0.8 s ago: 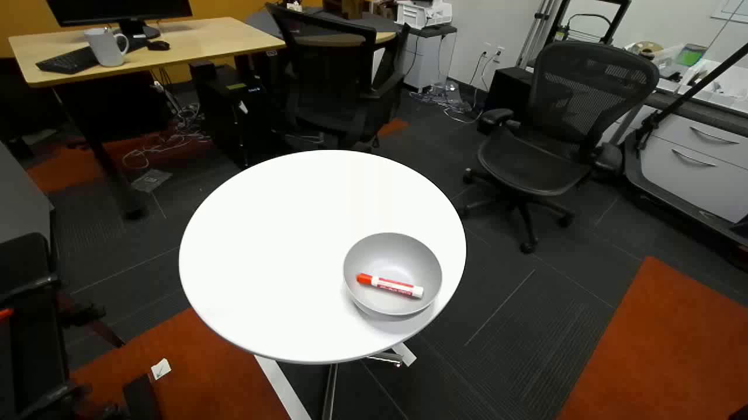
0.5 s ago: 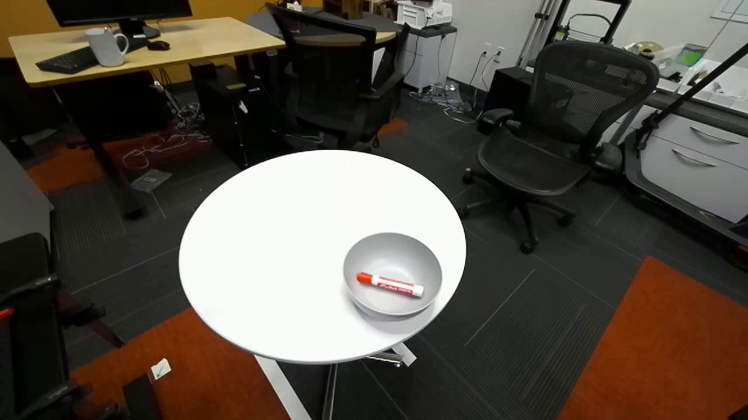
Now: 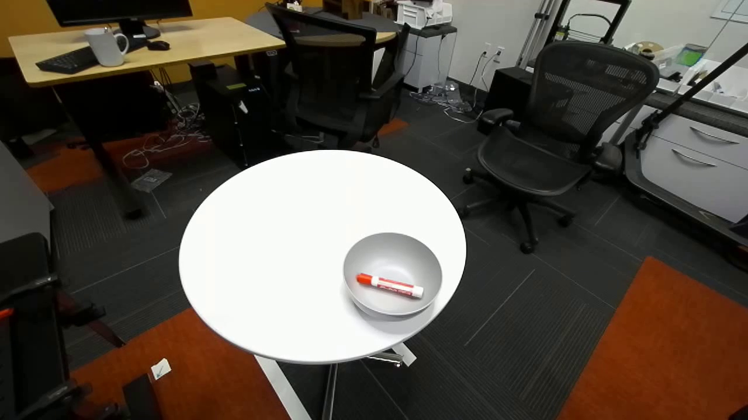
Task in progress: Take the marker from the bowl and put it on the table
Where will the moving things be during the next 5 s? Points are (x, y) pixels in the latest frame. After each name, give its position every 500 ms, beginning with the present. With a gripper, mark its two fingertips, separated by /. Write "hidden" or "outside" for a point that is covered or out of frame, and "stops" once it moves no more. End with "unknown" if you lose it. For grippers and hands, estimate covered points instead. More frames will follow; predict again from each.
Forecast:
red and white marker: (389, 285) (389, 285) (389, 285) (389, 285) (389, 285) (389, 285) (389, 285) (389, 285) (389, 285) (389, 284) (399, 270)
gripper: outside (226, 31)/outside (315, 119)/(316, 77) (359, 194)/(366, 151) (367, 229)/(375, 189) (378, 260)/(386, 220) (390, 291)/(399, 250) (391, 303)/(399, 263) (391, 306)/(398, 268) (394, 298)/(396, 281) (396, 292)/(398, 284)

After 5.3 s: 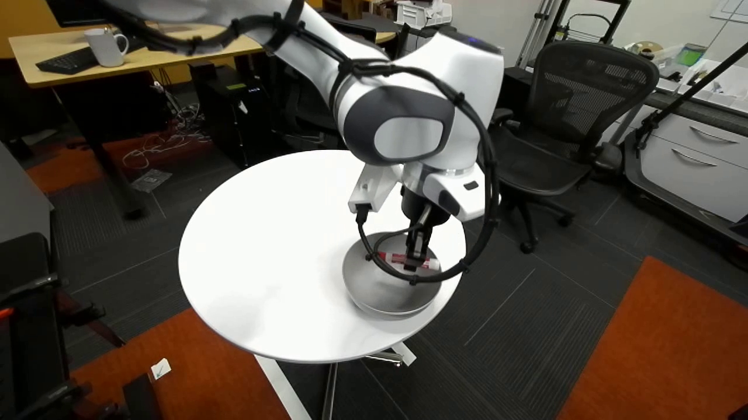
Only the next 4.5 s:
red and white marker: (407, 260) (387, 194) (329, 154) (291, 145) (280, 154) (280, 165) (279, 176) stops
gripper: (411, 268)/(412, 260) (398, 201)/(399, 194) (333, 157)/(334, 150) (291, 146)/(293, 140) (286, 166)/(287, 160) (283, 178)/(284, 173) (285, 183)/(286, 177) (287, 184)/(291, 169) (293, 163)/(299, 137) (292, 146)/(298, 118)

